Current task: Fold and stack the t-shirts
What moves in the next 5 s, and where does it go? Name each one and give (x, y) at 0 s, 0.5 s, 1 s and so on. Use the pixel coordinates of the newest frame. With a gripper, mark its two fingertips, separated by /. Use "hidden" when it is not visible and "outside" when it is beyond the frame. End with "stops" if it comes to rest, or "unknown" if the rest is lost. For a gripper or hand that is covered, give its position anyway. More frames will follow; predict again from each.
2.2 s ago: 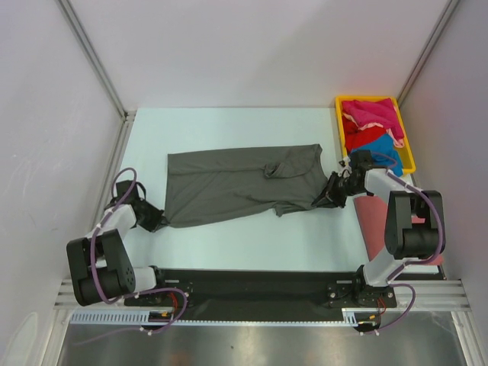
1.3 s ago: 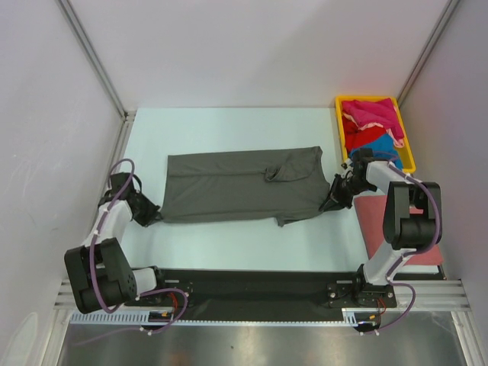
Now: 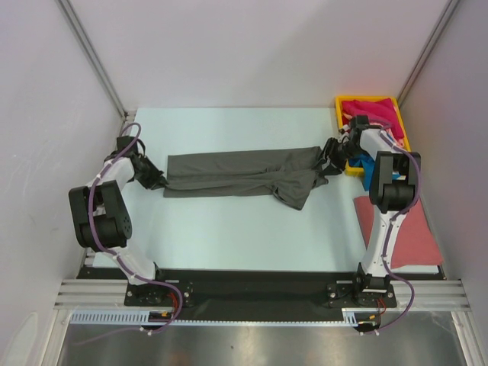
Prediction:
dark grey t-shirt: (248, 175) (246, 175) (246, 175) (246, 175) (246, 175) (246, 176) (247, 179) (249, 193) (248, 196) (247, 189) (247, 184)
robot's left gripper: (166, 185)/(168, 183) (166, 185)/(169, 182) (166, 185)/(169, 183) (167, 186)/(169, 183) (167, 186)/(170, 183) (169, 186)/(169, 186) (165, 201)/(165, 201) (164, 232)/(164, 232) (164, 237)/(164, 237) (160, 210)/(160, 210) (165, 198)/(166, 197)
robot's right gripper: (313, 169)/(320, 175) (306, 183)/(315, 189) (315, 177)/(324, 181) (306, 187)/(312, 190) (306, 192)/(310, 195) (309, 190)/(309, 190) (321, 194)/(321, 194) (322, 228)/(322, 228) (322, 227)/(322, 227) (317, 195)/(317, 195) (314, 183)/(314, 183)

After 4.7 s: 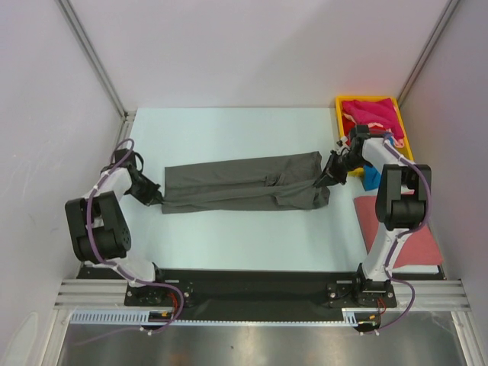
robot's left gripper: (163, 201)/(163, 201) (166, 200)/(167, 197) (167, 202)/(167, 202) (159, 234)/(167, 224) (167, 221)/(177, 211) (183, 207)/(192, 200) stops
robot's right gripper: (315, 186)/(315, 186) (314, 183)/(314, 183) (315, 195)/(315, 195) (318, 209)/(324, 214) (289, 170)/(297, 173) (281, 168)/(290, 170) (282, 175)/(288, 175) (291, 180)/(291, 180) (294, 197)/(296, 197) (279, 173)/(279, 173) (270, 185)/(270, 185)

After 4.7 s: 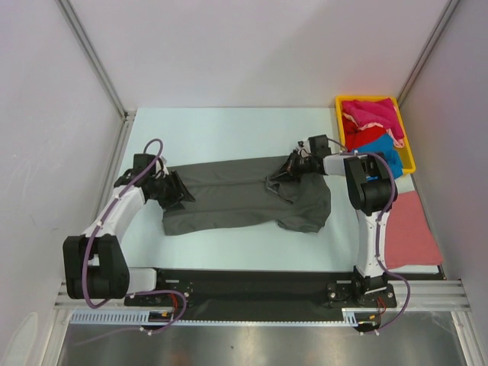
robot's left gripper: (184, 206)/(194, 200) (184, 207)/(194, 200) (178, 209)/(188, 200) (179, 213)/(188, 204) (168, 221)/(176, 212) (162, 232)/(170, 221) (164, 237)/(169, 230) (167, 236)/(167, 236) (168, 249)/(168, 249) (161, 223)/(161, 223) (161, 205)/(161, 205)
robot's right gripper: (271, 178)/(271, 178) (271, 182)/(271, 182) (302, 179)/(312, 186) (309, 221)/(326, 235) (312, 225)/(321, 232) (315, 224)/(315, 224) (314, 219)/(314, 219) (316, 220)/(316, 220) (321, 222)/(321, 222) (318, 193)/(318, 193) (315, 177)/(315, 177)

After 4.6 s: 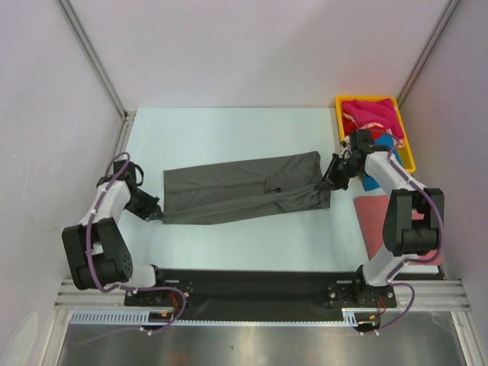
robot's left gripper: (161, 218)/(161, 218) (162, 202)/(162, 202) (160, 197)/(164, 192) (173, 185)/(179, 181) (186, 201)/(187, 200) (183, 194)/(185, 193) (180, 192)/(183, 191) (180, 200)/(183, 199) (181, 196)/(184, 194) (181, 200)/(185, 198) (181, 203)/(185, 201)
robot's right gripper: (317, 189)/(317, 189) (314, 178)/(314, 178) (313, 174)/(315, 175) (307, 166)/(315, 170) (286, 194)/(292, 196) (285, 197)/(291, 198) (296, 194)/(303, 195) (319, 194)/(326, 196) (304, 190)/(314, 192) (292, 189)/(301, 191) (282, 151)/(292, 152)

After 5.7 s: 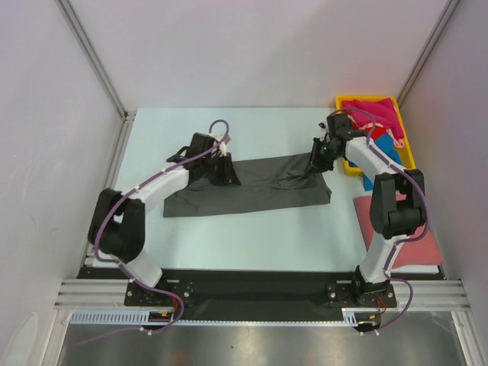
robot's left gripper: (237, 184)/(240, 184) (267, 187)/(269, 187) (265, 190)/(267, 190) (268, 187)/(272, 186) (278, 178)/(288, 178) (275, 176)/(284, 177) (277, 178)/(278, 178) (272, 175)/(272, 175) (264, 169)/(275, 170) (300, 175)/(301, 175) (302, 185)/(302, 185)
robot's right gripper: (305, 172)/(306, 172) (292, 180)/(292, 180) (283, 177)/(283, 177) (276, 162)/(276, 162) (303, 168)/(312, 170) (301, 180)/(311, 181) (303, 176)/(309, 176) (301, 166)/(301, 167) (303, 163)/(310, 165) (313, 184)/(314, 184) (311, 191)/(311, 191)

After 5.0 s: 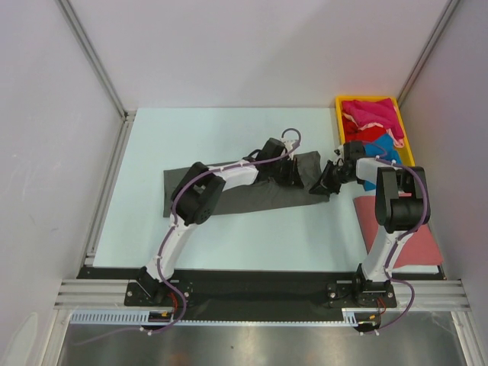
robot's left gripper: (302, 186)/(303, 186) (288, 167)/(289, 167) (284, 164)/(286, 164) (284, 162)/(287, 161) (270, 178)/(280, 176) (187, 178)/(201, 173) (164, 216)/(172, 208) (165, 216)/(170, 210) (167, 216)/(167, 216) (174, 234)/(177, 226) (157, 224)/(169, 209)
robot's right gripper: (311, 191)/(311, 191) (313, 192)/(313, 192) (316, 192)/(316, 193) (297, 162)/(297, 162) (286, 166)/(289, 169) (294, 152)/(307, 159) (297, 160)/(319, 168) (300, 170)/(322, 177) (296, 174)/(314, 181) (291, 178)/(308, 191) (310, 189)/(323, 202)

